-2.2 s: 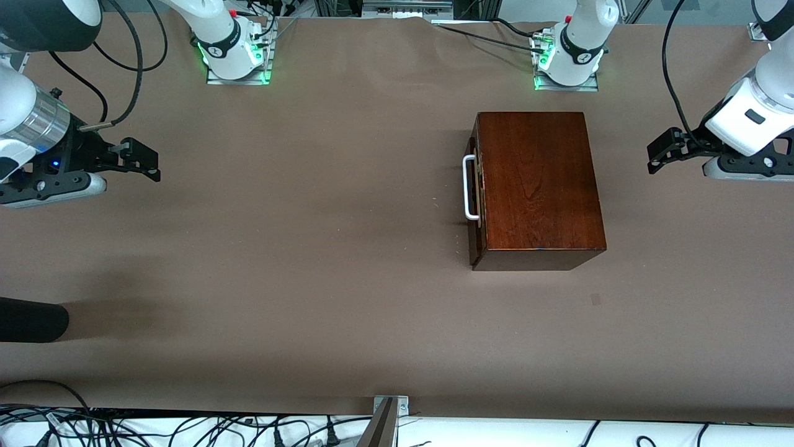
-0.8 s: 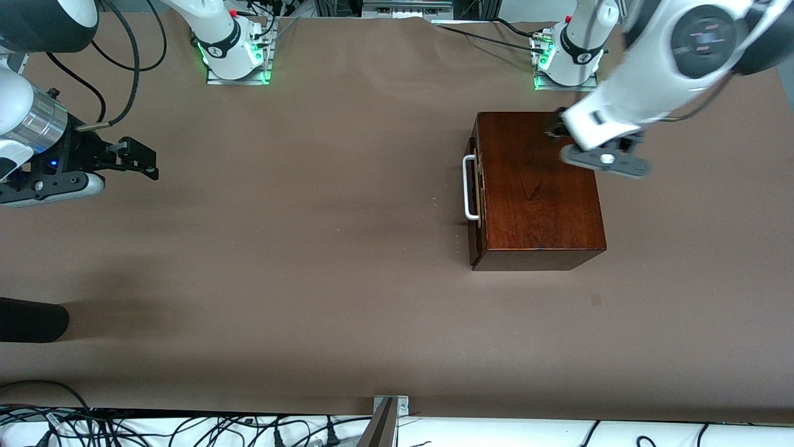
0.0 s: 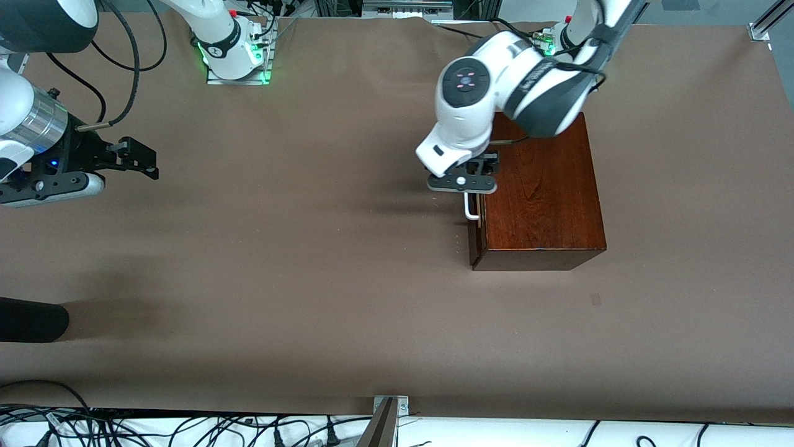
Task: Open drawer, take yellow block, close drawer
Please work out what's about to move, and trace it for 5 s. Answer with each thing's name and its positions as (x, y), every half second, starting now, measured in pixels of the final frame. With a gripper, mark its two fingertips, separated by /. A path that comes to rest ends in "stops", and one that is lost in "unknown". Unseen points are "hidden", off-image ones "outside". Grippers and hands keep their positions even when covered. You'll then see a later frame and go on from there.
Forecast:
wooden drawer with white handle: (526, 190) (526, 190) (526, 190) (526, 190) (524, 190) (517, 190) (506, 190) (495, 190) (487, 190) stops
robot's left gripper: (442, 170)/(481, 172) (442, 179)/(479, 181) (439, 179)/(474, 180) (436, 179)/(469, 179) (434, 182)/(468, 182) (420, 186)/(453, 187) (416, 188)/(449, 188) (394, 185)/(428, 187) (393, 186)/(427, 188) (378, 185)/(415, 187) (443, 189)/(486, 188)

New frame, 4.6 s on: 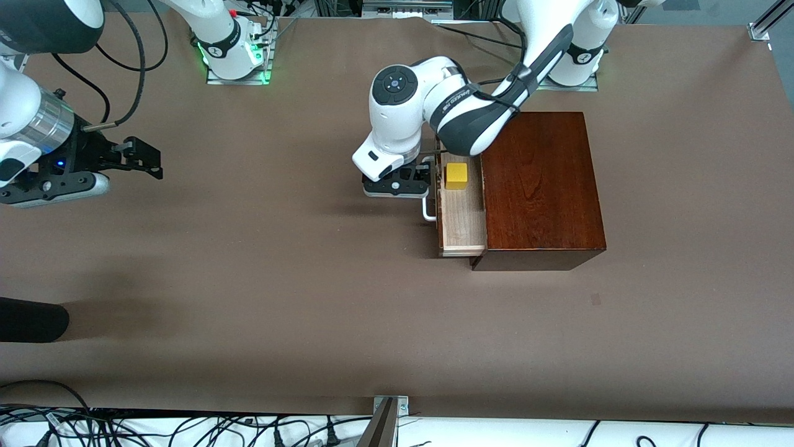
robot's left gripper: (380, 185)/(416, 186) (461, 191)/(506, 190) (563, 204)/(613, 208) (654, 190)/(709, 198) (663, 169)/(716, 175) (663, 166)/(717, 173) (664, 161)/(717, 167) (662, 154)/(715, 161) stops
robot's right gripper: (110, 184)/(159, 175) (115, 183)/(164, 174) (145, 183)/(192, 171) (240, 177)/(280, 156) (324, 185)/(354, 155) (411, 178)/(427, 144) (452, 174)/(457, 142) (461, 180)/(461, 150) (458, 184)/(457, 154) (456, 187)/(455, 158) (454, 184)/(454, 166)

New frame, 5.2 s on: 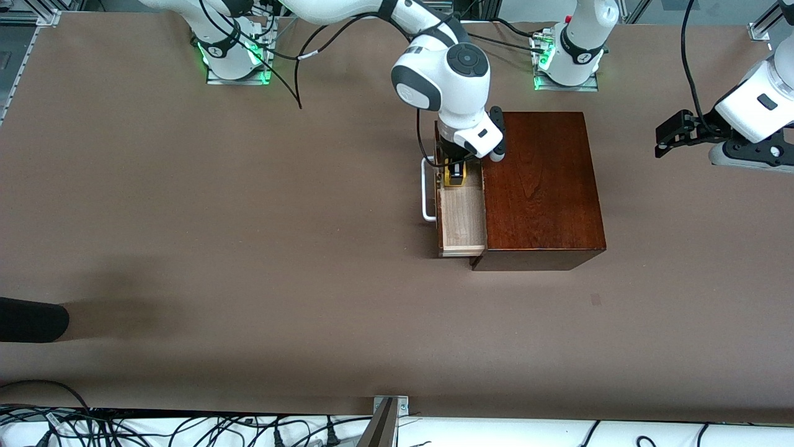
wooden drawer with white handle: (485, 190) (485, 190) (485, 190) (485, 190) (485, 190) (487, 190) (500, 190) (513, 190) (524, 190) stops
yellow block: (454, 175) (446, 155) (364, 200) (260, 238) (190, 233) (202, 218) (214, 214) (225, 210) (234, 206) stops
robot's left gripper: (660, 152)/(713, 158) (660, 151)/(713, 158) (620, 146)/(668, 163) (533, 125)/(560, 160) (462, 126)/(479, 164) (411, 156)/(414, 191) (416, 172)/(414, 205) (441, 172)/(438, 205) (461, 173)/(460, 207) (460, 173)/(459, 209) (502, 174)/(509, 215)
robot's right gripper: (454, 182)/(453, 165) (443, 164)/(445, 144) (358, 205)/(369, 182) (229, 253)/(251, 232) (175, 237)/(199, 223) (189, 219)/(211, 212) (208, 216)/(228, 211) (219, 207)/(238, 205) (224, 207)/(242, 206) (217, 212)/(244, 209) (197, 212)/(233, 207)

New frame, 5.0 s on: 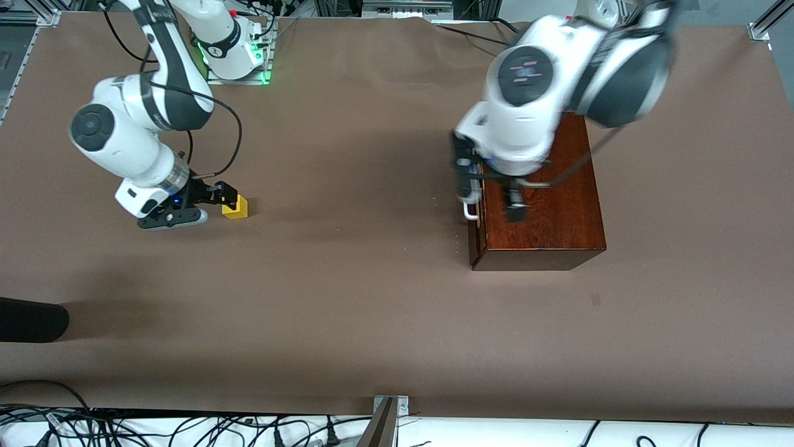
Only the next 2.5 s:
robot's left gripper: (505, 174)/(513, 215) (603, 186)/(634, 228) (633, 199)/(683, 223) (670, 205)/(723, 213) (682, 184)/(730, 179) (674, 174)/(721, 170)
robot's right gripper: (196, 212)/(232, 207) (161, 197)/(203, 189) (129, 160)/(177, 149) (109, 154)/(161, 142) (92, 153)/(145, 142) (87, 154)/(139, 145)

